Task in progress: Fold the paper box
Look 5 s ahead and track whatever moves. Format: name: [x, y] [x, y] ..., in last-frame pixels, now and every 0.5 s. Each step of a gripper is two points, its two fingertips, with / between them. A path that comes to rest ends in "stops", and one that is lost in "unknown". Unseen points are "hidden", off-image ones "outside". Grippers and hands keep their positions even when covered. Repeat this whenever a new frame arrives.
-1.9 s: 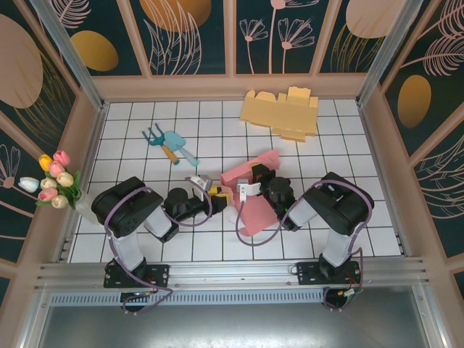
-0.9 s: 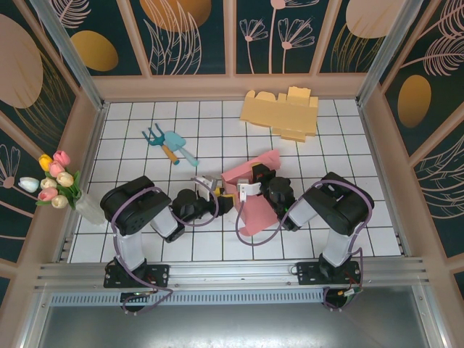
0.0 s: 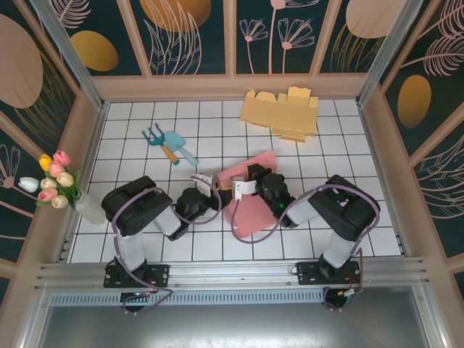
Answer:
pink paper box: [249, 193] [246, 194] [239, 196] [232, 194] [228, 191] [228, 190] [227, 190] [226, 191] [225, 190] stops
robot's left gripper: [219, 183]/[231, 188] [216, 182]/[227, 186] [208, 180]/[213, 180] [203, 179]/[204, 179] [195, 174]/[206, 174] [200, 175]/[201, 175] [192, 176]/[202, 177] [193, 174]/[203, 176] [198, 167]/[198, 167] [198, 168]/[198, 168] [194, 169]/[195, 169]
robot's right gripper: [249, 166]/[249, 165] [247, 167]/[247, 167] [240, 170]/[240, 170] [234, 169]/[235, 168] [234, 165]/[234, 165] [234, 165]/[234, 165] [233, 165]/[233, 164] [234, 165]/[234, 164] [233, 164]/[233, 164] [231, 167]/[234, 163] [232, 170]/[239, 162]

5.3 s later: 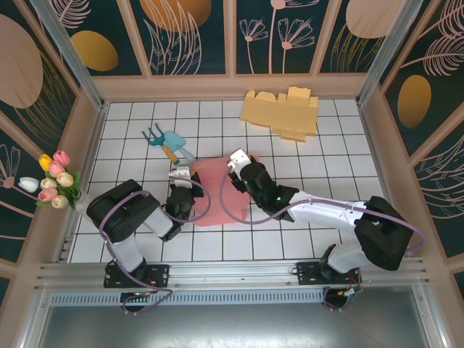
robot's right gripper: [235, 167]/[245, 160] [233, 155]/[247, 153] [231, 155]/[243, 156] [227, 161]/[239, 162] [224, 163]/[235, 165] [232, 171]/[244, 173] [241, 175]/[253, 177] [233, 179]/[245, 180] [222, 183]/[233, 183] [227, 180]/[239, 179] [267, 150]/[282, 144]

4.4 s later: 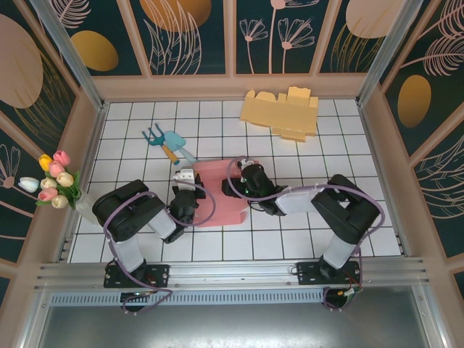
pink paper box: [221, 191] [221, 191] [221, 191] [221, 191] [221, 190] [222, 190] [223, 189] [224, 187] [226, 185] stops
robot's left gripper: [194, 171]/[194, 171] [194, 171]/[195, 171] [194, 171]/[195, 171] [194, 171]/[195, 171] [195, 170]/[196, 170] [195, 170]/[196, 170] [195, 170]/[196, 170] [195, 170]/[196, 170] [196, 167]/[197, 167] stops
robot's right gripper: [224, 183]/[236, 182] [253, 160]/[269, 155] [274, 156]/[284, 145] [270, 166]/[277, 155] [257, 171]/[262, 159] [246, 179]/[250, 166] [238, 178]/[242, 166] [233, 171]/[239, 161] [237, 159]/[244, 155] [245, 158]/[254, 156] [244, 165]/[253, 163]

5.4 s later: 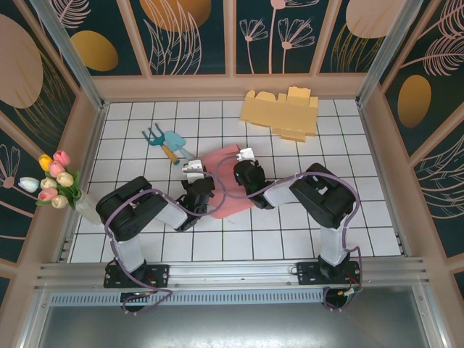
pink paper box: [228, 182] [230, 181] [229, 181] [229, 181] [230, 180] [231, 180] [232, 179] [229, 183] [234, 183] [220, 201] [220, 196]
robot's left gripper: [198, 165]/[199, 165] [201, 165]/[202, 165] [200, 165]/[200, 165] [198, 165]/[198, 165] [198, 165]/[198, 164] [202, 163]/[203, 163] [201, 162]/[202, 162] [203, 162]/[204, 162] [232, 144]/[232, 145] [239, 169]/[239, 170] [234, 184]/[234, 185]
robot's right gripper: [243, 164]/[251, 162] [248, 162]/[256, 161] [244, 167]/[255, 163] [237, 164]/[251, 158] [237, 149]/[249, 144] [244, 149]/[248, 148] [248, 157]/[260, 154] [272, 155]/[289, 153] [295, 157]/[313, 156] [305, 159]/[322, 160] [305, 160]/[322, 161]

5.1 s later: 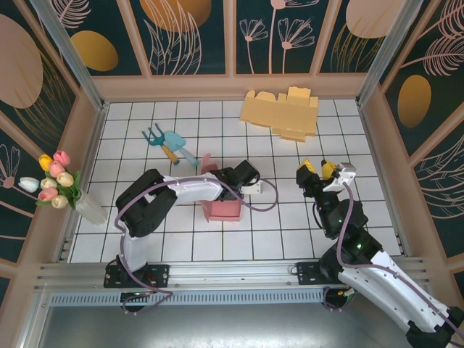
pink paper box: [220, 194] [237, 199] [235, 199] [236, 199] [236, 200] [236, 200] [225, 197] [236, 191] [237, 199] [237, 202] [237, 196]
robot's left gripper: [235, 182]/[235, 183] [251, 184]/[251, 188] [254, 167]/[254, 176] [211, 151]/[233, 158] [211, 173]/[230, 179] [229, 177]/[230, 178] [232, 180]/[232, 181] [243, 177]/[243, 178] [243, 181]/[243, 182] stops
robot's right gripper: [305, 160]/[322, 161] [306, 160]/[323, 161] [307, 161]/[324, 162] [300, 161]/[318, 163] [290, 164]/[309, 164] [282, 166]/[301, 163] [268, 155]/[283, 141] [266, 167]/[273, 149] [259, 183]/[260, 166] [256, 189]/[256, 175] [253, 187]/[253, 183]

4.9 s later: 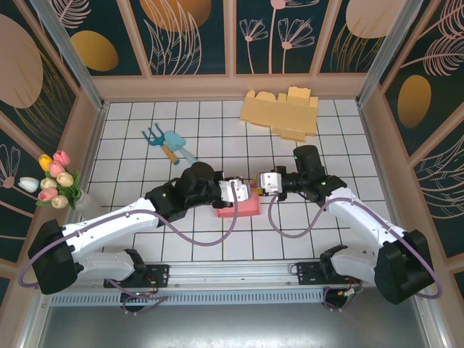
pink paper box: [238, 196] [233, 192] [234, 188] [235, 185] [236, 183] [236, 181] [235, 178] [228, 179] [227, 186] stops
robot's left gripper: [243, 184]/[244, 184] [232, 169]/[237, 178] [158, 149]/[176, 146] [185, 152]/[205, 149] [197, 163]/[215, 159] [206, 171]/[221, 162] [208, 171]/[220, 162] [209, 178]/[220, 170] [210, 180]/[219, 173] [204, 181]/[214, 174] [198, 185]/[211, 176]
robot's right gripper: [253, 188]/[253, 182] [251, 180]/[251, 178] [252, 177]/[252, 176] [252, 175]/[252, 173] [253, 175]/[253, 173] [253, 172]/[253, 171] [253, 172]/[253, 171] [245, 177]/[245, 176] [249, 187]/[249, 182] [255, 182]/[255, 172] [251, 153]/[261, 147]

